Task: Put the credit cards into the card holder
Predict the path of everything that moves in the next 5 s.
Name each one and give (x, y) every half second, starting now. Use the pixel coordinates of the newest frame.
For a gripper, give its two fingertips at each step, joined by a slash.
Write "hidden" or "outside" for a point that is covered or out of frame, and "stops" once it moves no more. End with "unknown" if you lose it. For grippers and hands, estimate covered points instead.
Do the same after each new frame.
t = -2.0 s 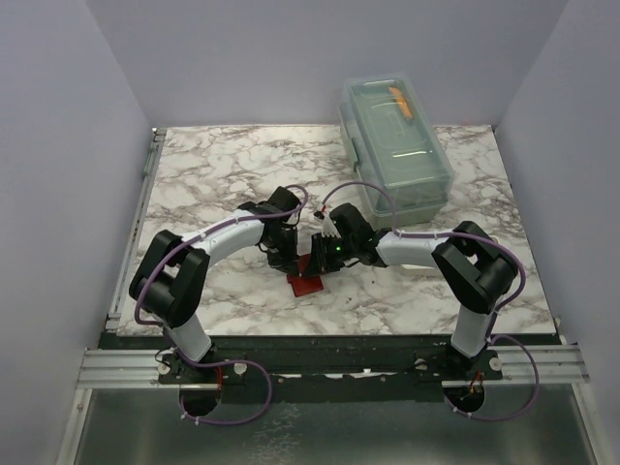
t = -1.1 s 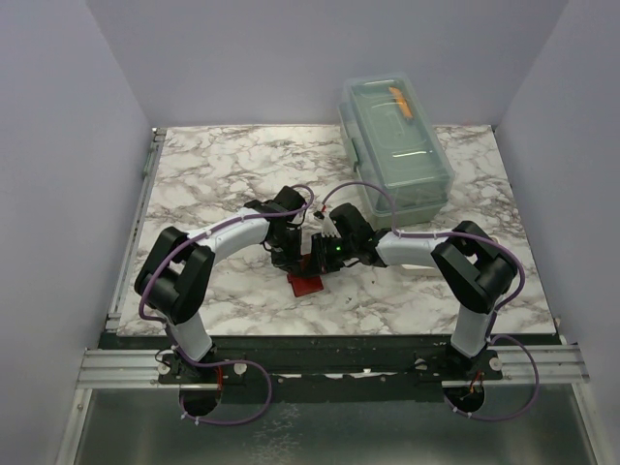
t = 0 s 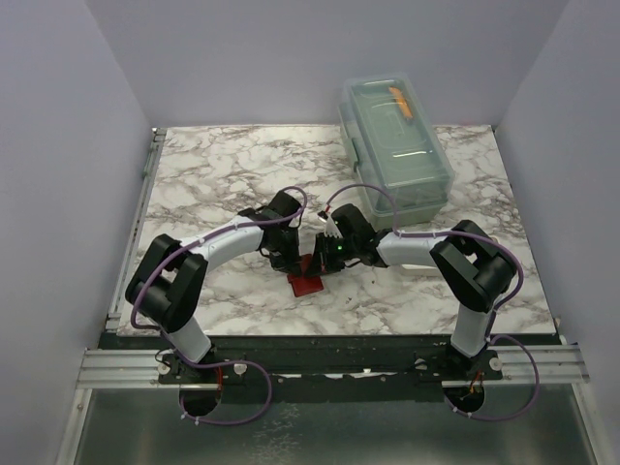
robot's left gripper: (301, 274)/(301, 274) (302, 274)/(302, 274) (301, 275)/(301, 275) (301, 275)/(301, 275) (298, 276)/(304, 274) (290, 278)/(305, 272) (294, 265)/(309, 259) (285, 267)/(298, 261) (274, 270)/(286, 264) (278, 272)/(283, 269) (282, 275)/(285, 274)

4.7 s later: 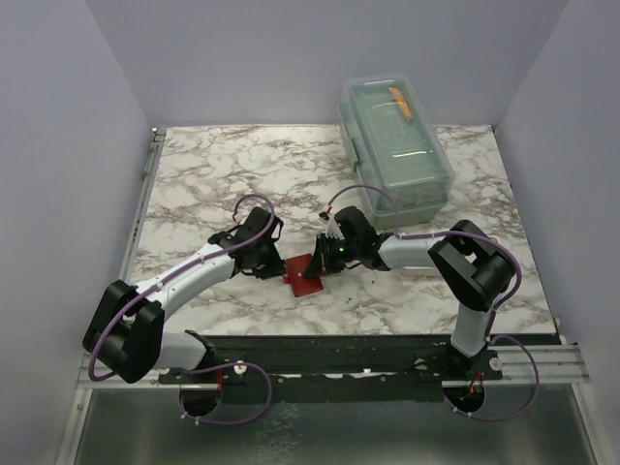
robot's left gripper: (281, 272)/(285, 270) (283, 274)/(284, 274) (286, 273)/(286, 273) (287, 273)/(288, 273) (293, 272)/(294, 272) (300, 271)/(300, 270) (300, 271)/(300, 271) (300, 271)/(301, 271) (301, 271)/(301, 271) (301, 271)/(301, 271) (305, 268)/(305, 268)
robot's right gripper: (305, 276)/(305, 276) (305, 276)/(305, 276) (310, 275)/(310, 275) (317, 273)/(320, 272) (313, 277)/(314, 277) stops

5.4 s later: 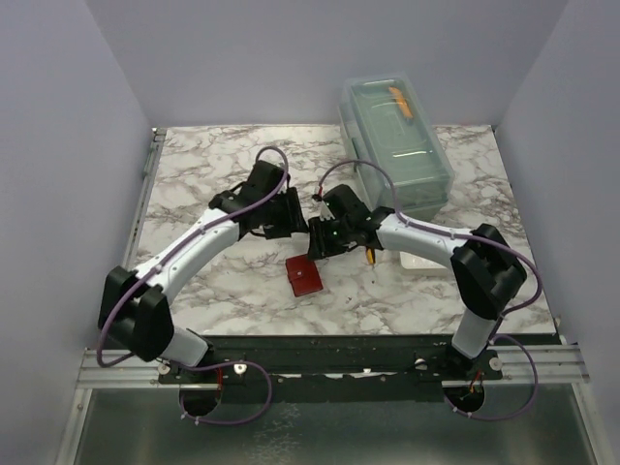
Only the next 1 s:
red card holder: (304, 275) (304, 275) (304, 230)
robot's left gripper: (291, 235)/(308, 230) (256, 210)/(283, 204) (222, 209)/(252, 202)
robot's right gripper: (307, 259)/(316, 257) (296, 279)/(323, 270) (292, 266)/(317, 259)

